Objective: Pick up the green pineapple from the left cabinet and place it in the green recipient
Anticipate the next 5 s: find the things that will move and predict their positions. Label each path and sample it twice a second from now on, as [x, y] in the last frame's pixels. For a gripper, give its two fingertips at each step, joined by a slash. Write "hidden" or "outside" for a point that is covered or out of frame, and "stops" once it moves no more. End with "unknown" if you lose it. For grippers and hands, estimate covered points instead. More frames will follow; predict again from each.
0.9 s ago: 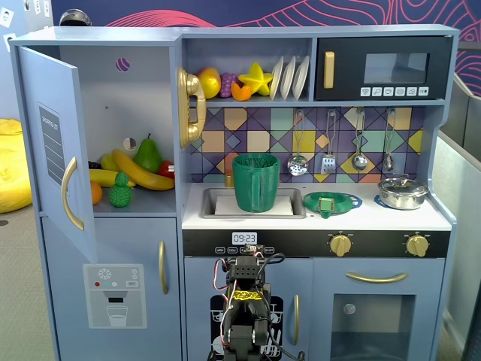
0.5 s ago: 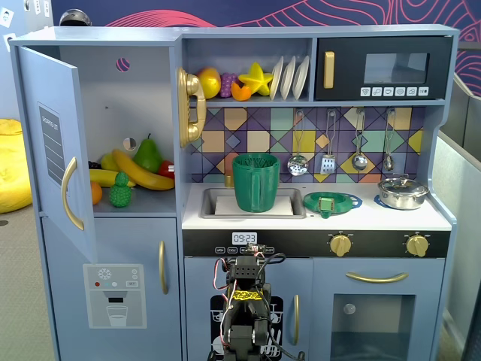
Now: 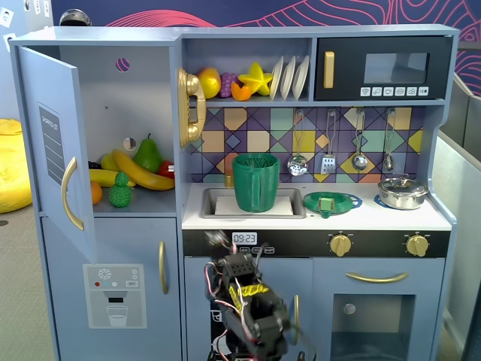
green toy pineapple: [120, 191] [120, 191] [120, 191] [120, 191] [120, 191] [123, 189] [134, 181] [141, 176] hidden hidden hidden
gripper: [229, 308]/[228, 308] [169, 217]/[155, 222] [160, 196]/[141, 202] [146, 191]/[126, 197] [142, 194]/[122, 198] [136, 193]/[116, 197] [135, 190]/[128, 193] [174, 160]/[167, 164] [256, 139]/[248, 140] [273, 139]/[266, 140] [275, 144]/[267, 145]

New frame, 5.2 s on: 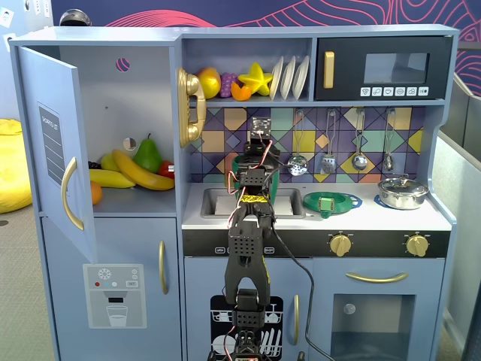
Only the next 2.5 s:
gripper: [274, 145]/[263, 144] [272, 145]/[257, 144] [260, 191]/[245, 191] [264, 274]/[254, 274] [262, 312]/[253, 310] [259, 333]/[248, 332]

